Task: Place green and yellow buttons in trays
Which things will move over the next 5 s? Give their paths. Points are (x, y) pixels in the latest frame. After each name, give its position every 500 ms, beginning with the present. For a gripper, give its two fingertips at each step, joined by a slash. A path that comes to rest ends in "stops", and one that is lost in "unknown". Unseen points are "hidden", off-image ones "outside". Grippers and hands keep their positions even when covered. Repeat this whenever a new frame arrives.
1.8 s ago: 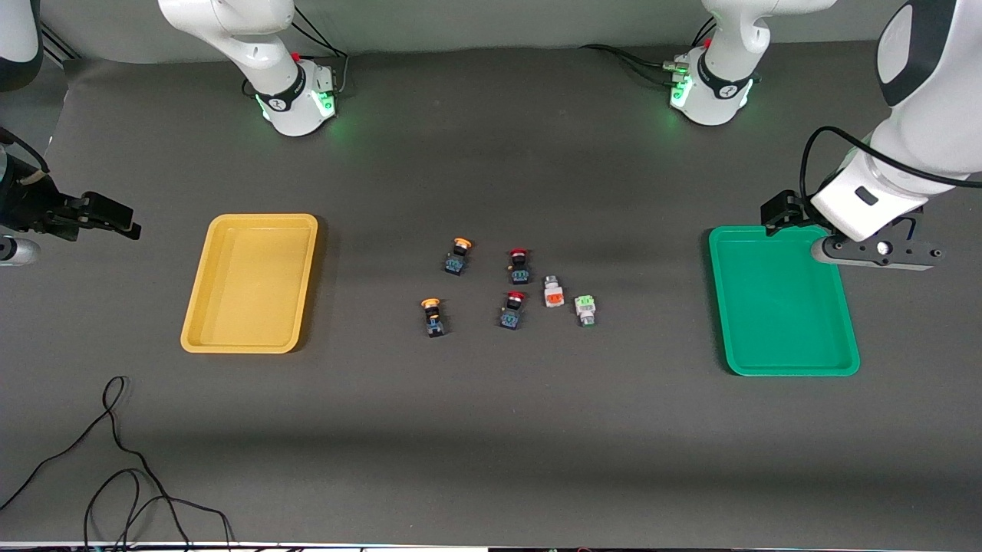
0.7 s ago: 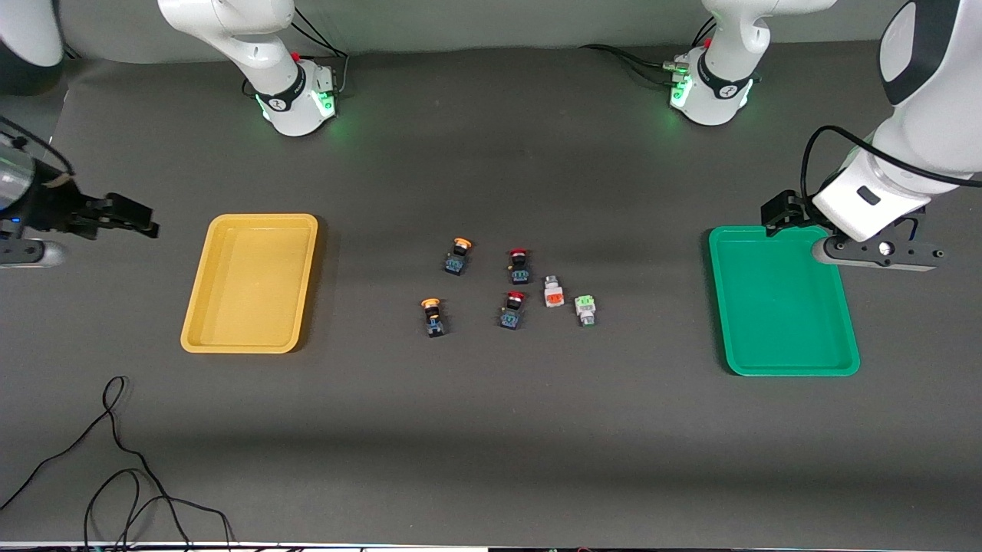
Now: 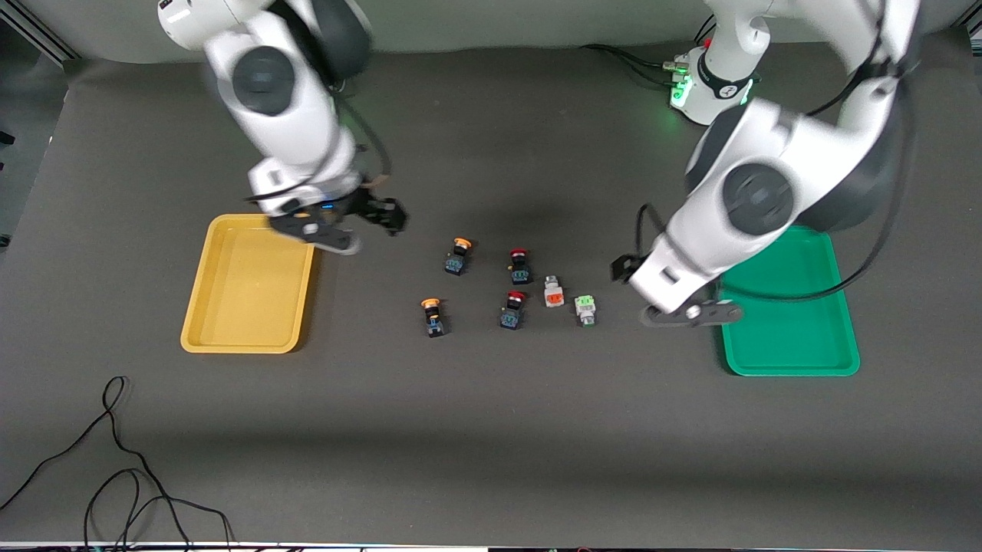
yellow-capped black button: (457, 256) (457, 256) (457, 256) (459, 256) (462, 255) (467, 253) (434, 245) (314, 255) (203, 275) (217, 287) (227, 295)
white and green button: (585, 310) hidden hidden hidden hidden hidden (847, 308) (834, 307) (818, 306) (812, 305) (809, 304)
robot's left gripper: (629, 278)/(683, 276) (578, 310)/(620, 307) (566, 303)/(604, 299) (574, 302)/(596, 300) (587, 306)/(604, 304) (705, 277)/(728, 278) (833, 288)/(856, 292) (827, 297)/(846, 301) (806, 296)/(824, 297) (796, 294)/(822, 295) (782, 289)/(827, 291)
robot's right gripper: (340, 219)/(388, 232) (418, 195)/(464, 208) (430, 218)/(471, 227) (434, 255)/(470, 264) (441, 261)/(467, 268) (448, 266)/(464, 270) (428, 249)/(446, 254) (280, 267)/(301, 267) (190, 292)/(210, 289) (213, 300)/(229, 297) (212, 309)/(238, 303)

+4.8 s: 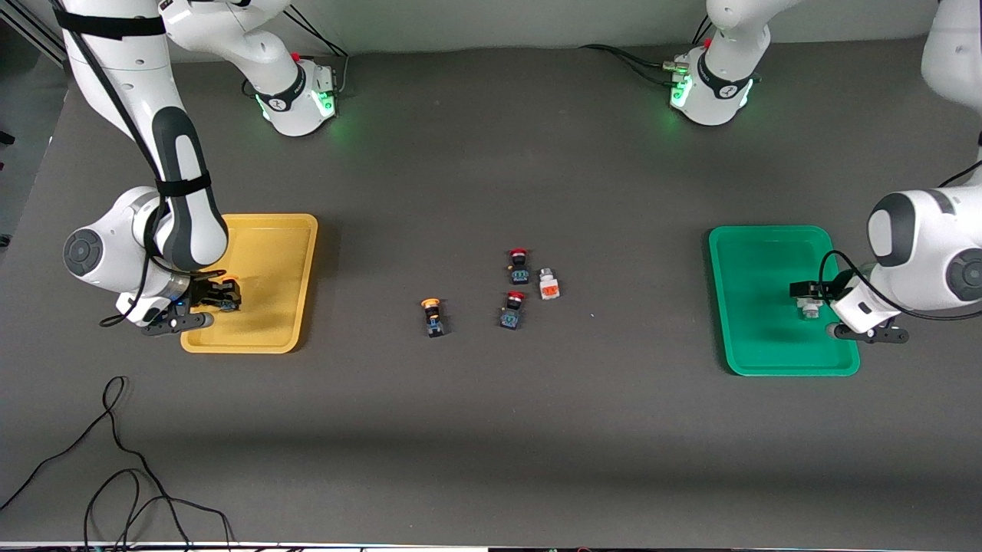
yellow-capped black button: (433, 317) (433, 317) (433, 317) (433, 317) (433, 317) (439, 319) (440, 319) (439, 315) (388, 295) (286, 299) (265, 299)
robot's left gripper: (794, 293)/(836, 295) (714, 289)/(761, 288) (597, 305)/(640, 296) (545, 308)/(584, 299) (536, 298)/(573, 289) (547, 299)/(571, 293) (590, 295)/(591, 295) (557, 303)/(582, 290) (550, 305)/(573, 273) (540, 298)/(560, 269) (566, 289)/(578, 277)
robot's right gripper: (219, 303)/(236, 300) (191, 316)/(230, 307) (216, 320)/(259, 314) (360, 311)/(404, 314) (408, 320)/(450, 326) (408, 334)/(447, 338) (421, 331)/(447, 333) (424, 330)/(438, 331) (386, 313)/(402, 314) (274, 318)/(290, 316) (257, 310)/(272, 308)

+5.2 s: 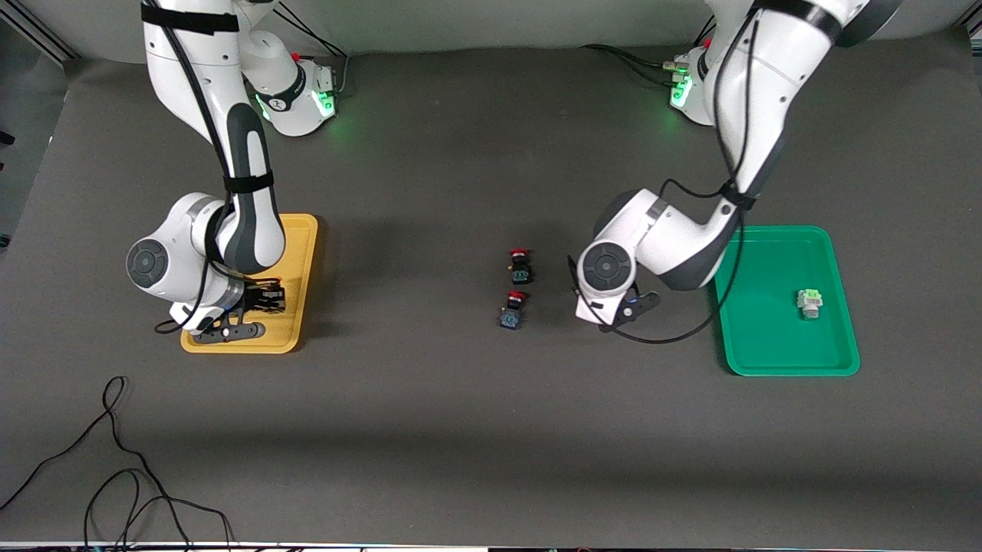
white and orange button: hidden (674, 282) (741, 292) (760, 294) stops
robot's left gripper: (598, 283)/(613, 274) (684, 277)/(705, 275) (754, 287)/(775, 293) (750, 293)/(768, 298) (758, 289)/(789, 296) (794, 250)/(849, 252) (814, 211)/(880, 208) (804, 214)/(869, 212) (792, 213)/(857, 212) (786, 211)/(851, 212) (801, 212)/(867, 215)
robot's right gripper: (267, 308)/(280, 306) (257, 313)/(289, 309) (249, 328)/(290, 319) (216, 305)/(263, 296) (172, 281)/(224, 274) (122, 259)/(176, 254) (92, 239)/(145, 235) (86, 231)/(142, 229) stops

